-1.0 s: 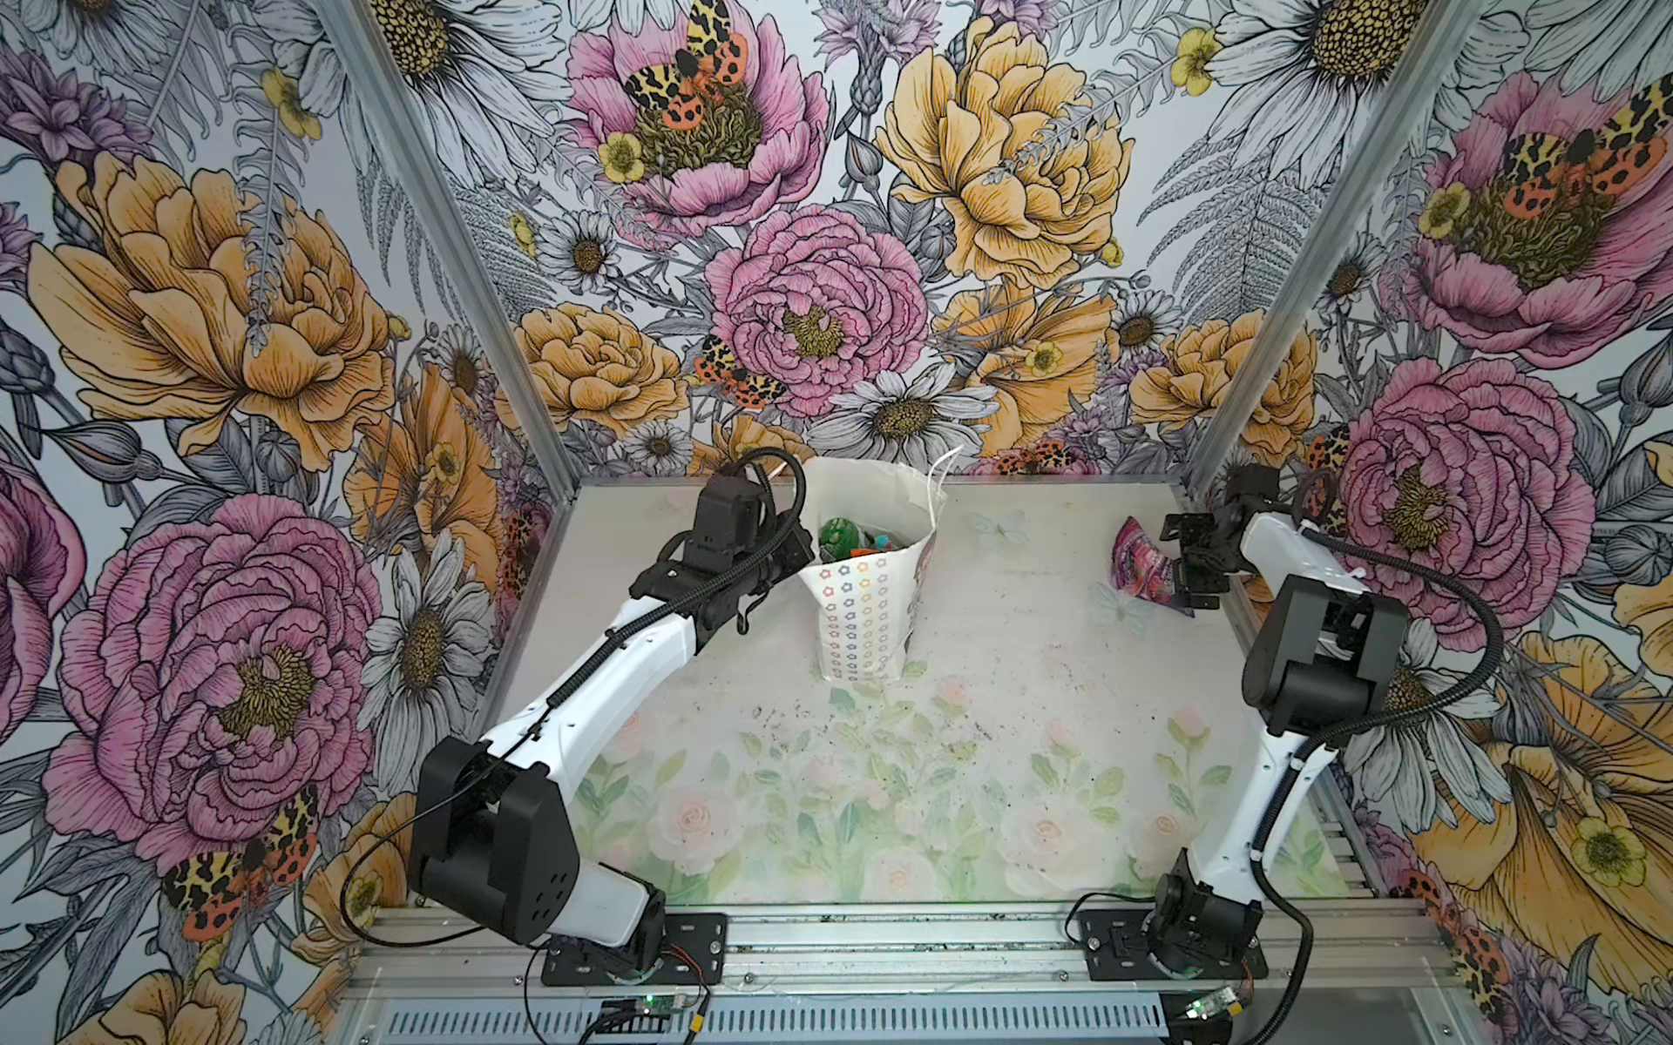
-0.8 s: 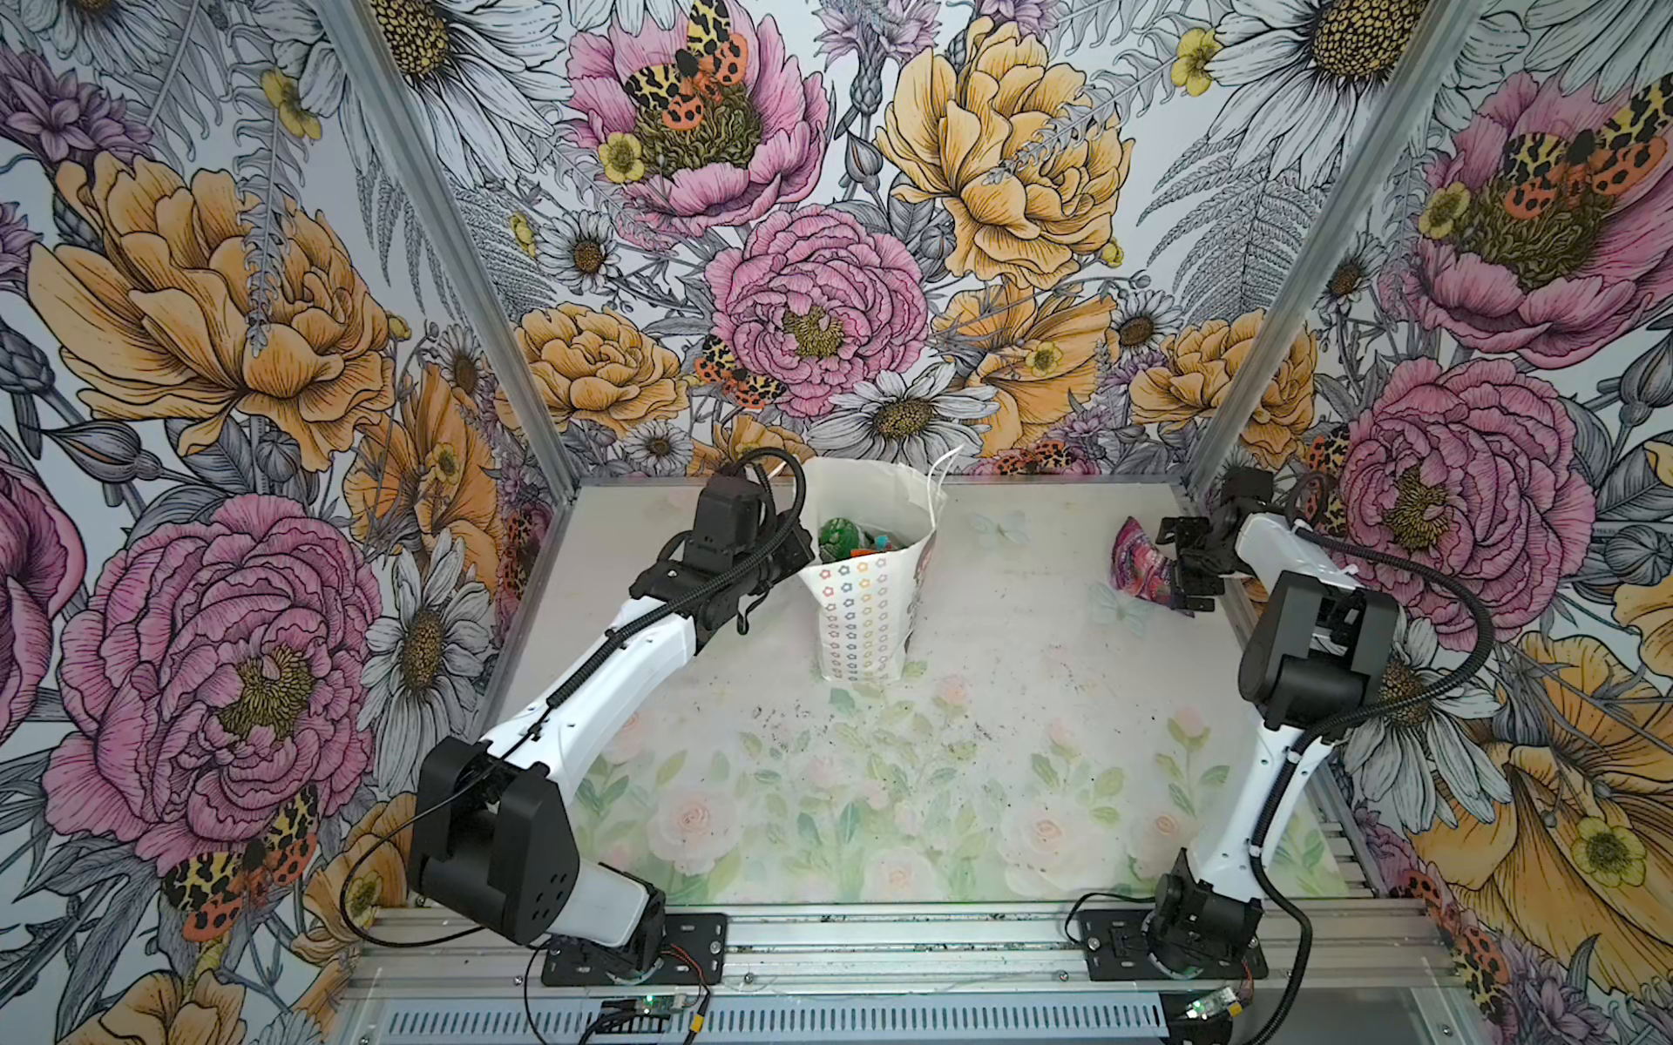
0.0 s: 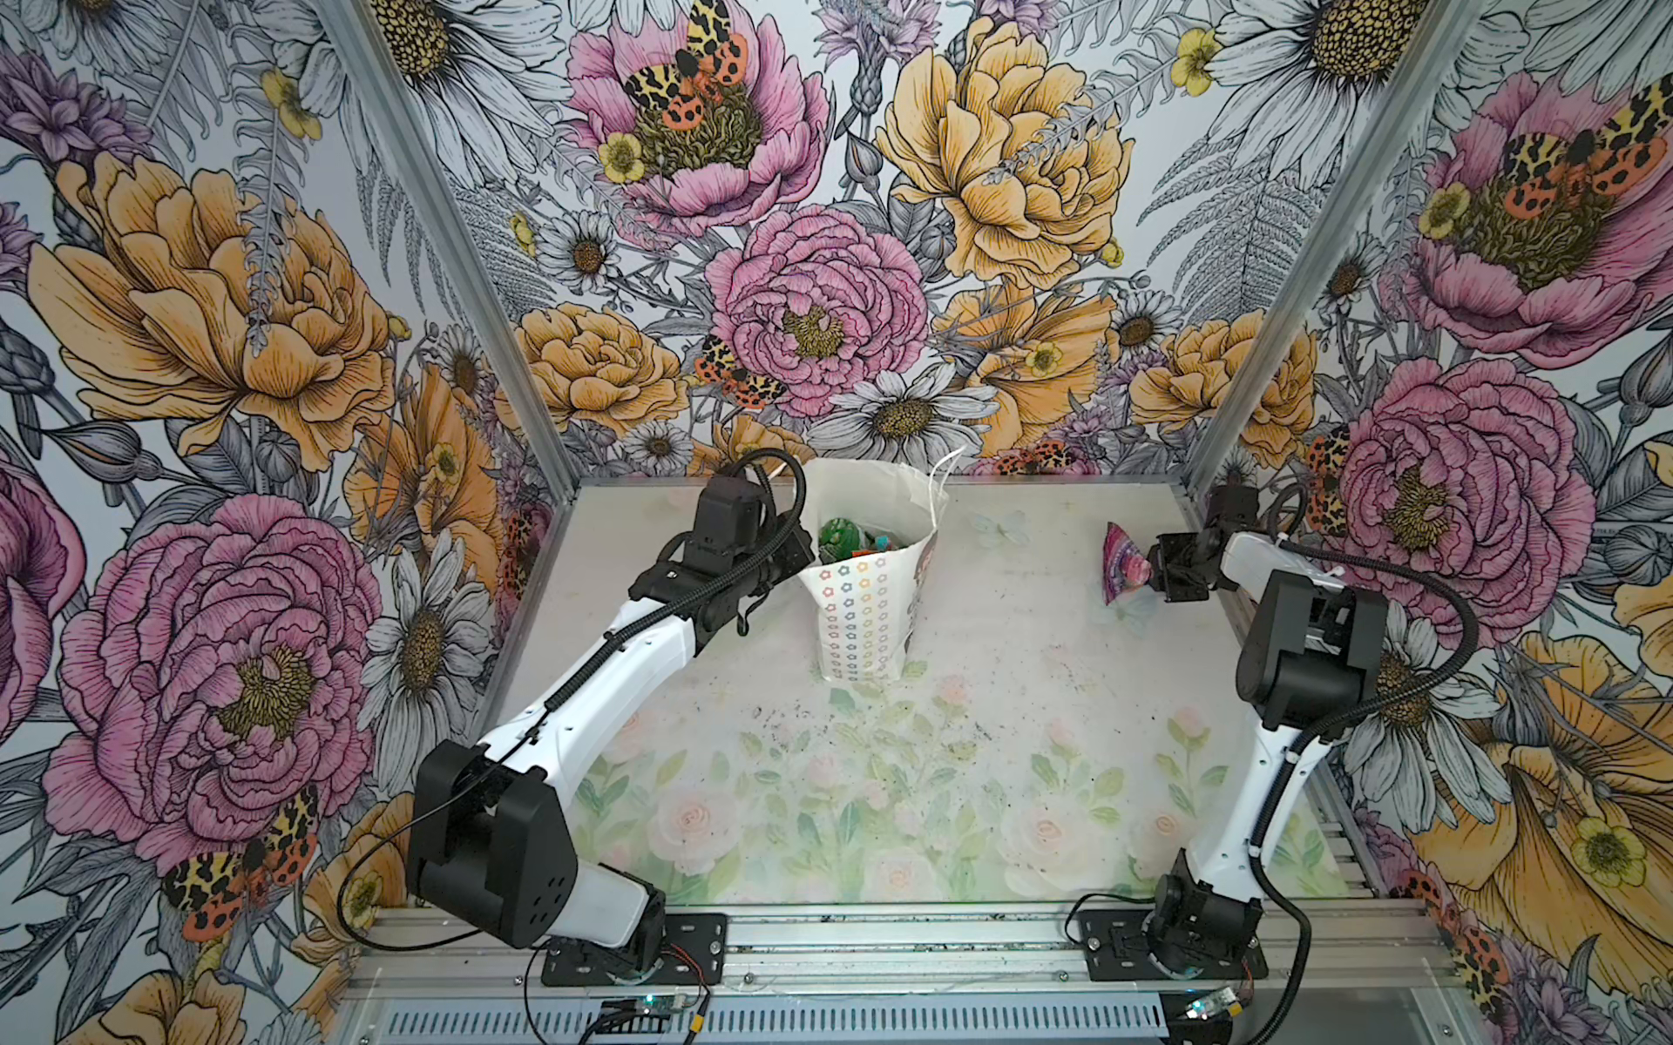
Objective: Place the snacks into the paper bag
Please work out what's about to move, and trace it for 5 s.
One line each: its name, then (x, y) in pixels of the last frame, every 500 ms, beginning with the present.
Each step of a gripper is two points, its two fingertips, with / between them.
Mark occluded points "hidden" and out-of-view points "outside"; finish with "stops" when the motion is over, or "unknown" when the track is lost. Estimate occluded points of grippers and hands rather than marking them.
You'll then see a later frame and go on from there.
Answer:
purple snack packet: (1129, 562) (1108, 517) (1051, 384) (1003, 373) (916, 405) (876, 439) (860, 471) (853, 492) (847, 509) (842, 521) (842, 527)
right gripper: (1148, 551)/(1150, 572) (1124, 502)/(1132, 517) (1061, 376)/(1064, 392) (1013, 370)/(1016, 388) (926, 399)/(929, 417) (884, 431)/(886, 447) (871, 461)/(873, 478) (863, 481)/(866, 497) (853, 497)/(856, 513) (844, 509)/(847, 526) (846, 495)/(853, 520)

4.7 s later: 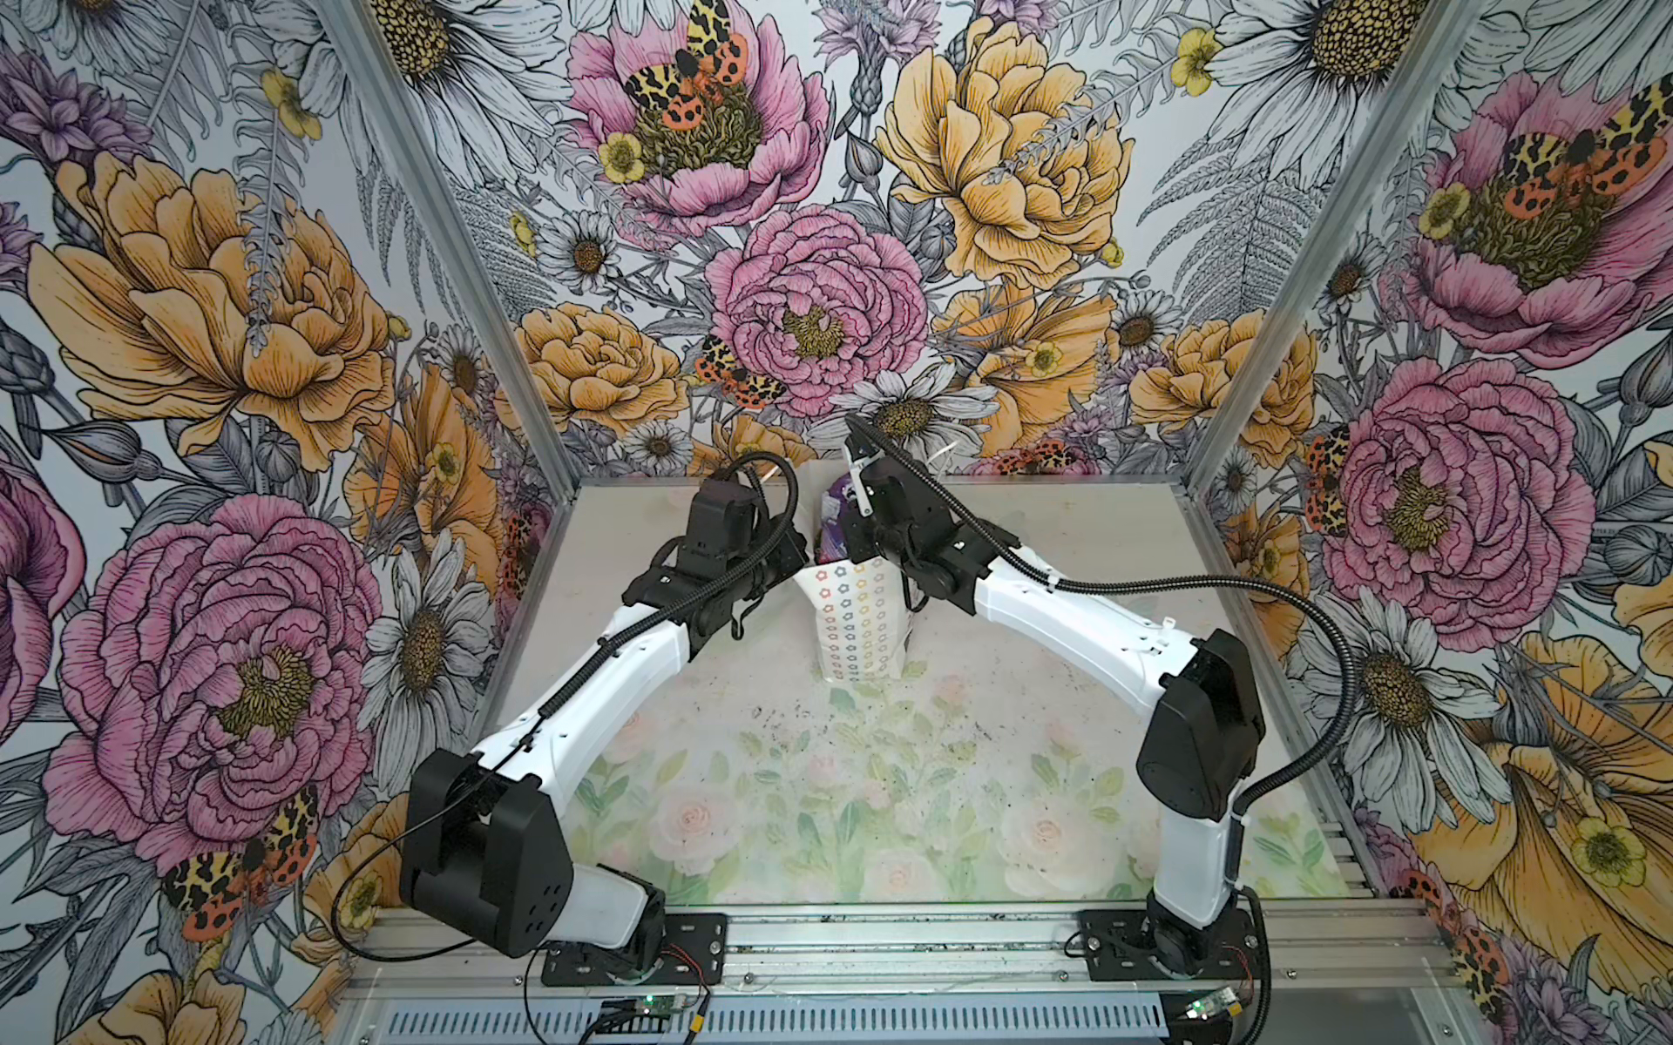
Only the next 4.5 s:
left gripper: (805, 546)/(800, 556) (801, 524)/(809, 539) (797, 498)/(823, 516) (749, 489)/(797, 492) (684, 504)/(749, 494) (601, 570)/(682, 559) (606, 593)/(687, 582) (622, 630)/(698, 619) (616, 617)/(694, 605) (612, 606)/(690, 593)
right gripper: (844, 509)/(847, 528) (847, 485)/(857, 515) (853, 465)/(869, 506) (967, 481)/(976, 521) (1082, 512)/(1084, 550) (1098, 577)/(1098, 611) (1100, 605)/(1100, 644) (1095, 601)/(1093, 640) stops

